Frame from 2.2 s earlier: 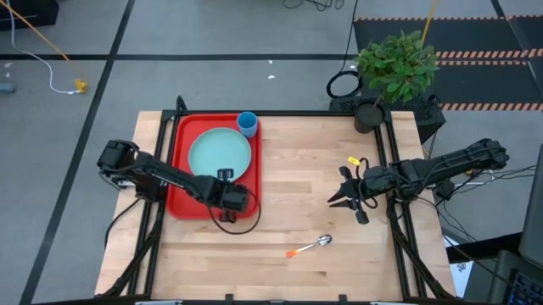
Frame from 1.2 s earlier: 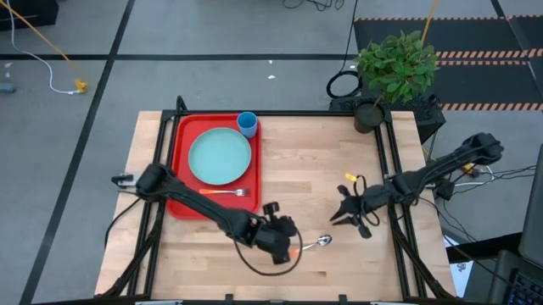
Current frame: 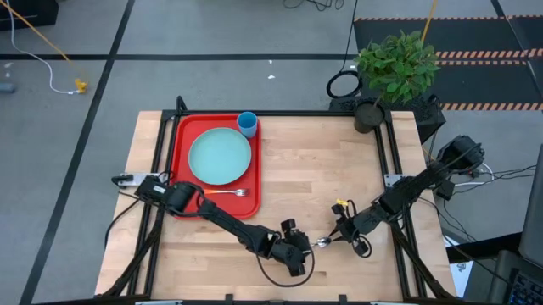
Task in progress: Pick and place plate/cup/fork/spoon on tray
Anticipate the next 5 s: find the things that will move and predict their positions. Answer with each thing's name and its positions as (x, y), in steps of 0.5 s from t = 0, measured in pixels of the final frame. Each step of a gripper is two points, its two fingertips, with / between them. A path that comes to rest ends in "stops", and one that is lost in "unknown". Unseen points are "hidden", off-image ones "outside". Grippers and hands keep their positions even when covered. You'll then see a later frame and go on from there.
metal spoon with orange handle: (310, 246) (308, 247) (308, 247) (298, 240) (284, 233) (264, 222) (247, 215) (232, 207) (228, 206) (225, 206) (222, 206)
robot's left gripper: (308, 241)/(310, 254) (308, 238)/(311, 250) (310, 244)/(311, 248) (308, 246)/(308, 246) (295, 237)/(295, 237) (261, 219)/(261, 219) (248, 214)/(248, 214) (235, 209)/(235, 209) (229, 208)/(229, 208) stops

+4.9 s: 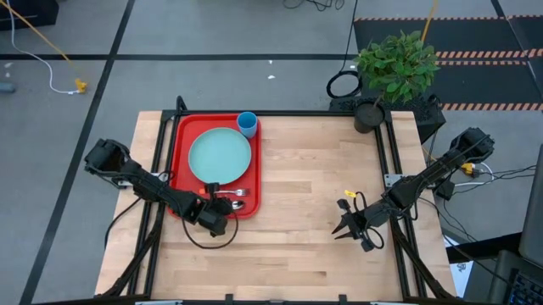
robot's left gripper: (228, 207)/(228, 208) (231, 205)/(232, 210) (252, 191)/(253, 197) (258, 174)/(259, 179) (257, 170)/(258, 176) (248, 167)/(250, 172) (235, 171)/(237, 176) (227, 175)/(228, 179) stops
robot's right gripper: (334, 238)/(332, 234) (334, 238)/(332, 234) (338, 231)/(336, 228) (333, 208)/(333, 208) (329, 194)/(329, 194) (328, 193)/(328, 193) (329, 192)/(329, 192) (330, 193)/(330, 193) (331, 193)/(331, 192) (335, 190)/(335, 190) (340, 188)/(340, 188)

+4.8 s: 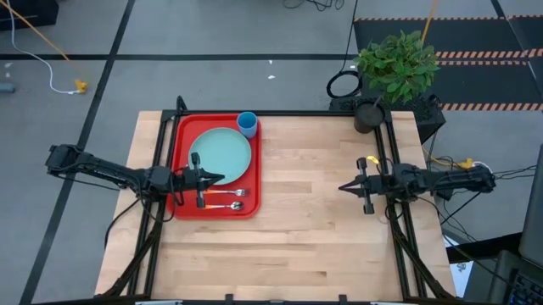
robot's left gripper: (225, 177)/(225, 178) (225, 177)/(225, 178) (225, 177)/(225, 178) (225, 178)/(225, 178) (221, 180)/(221, 180) (214, 176)/(214, 176) (212, 176)/(212, 176) (212, 176)/(212, 176) (212, 170)/(213, 171) stops

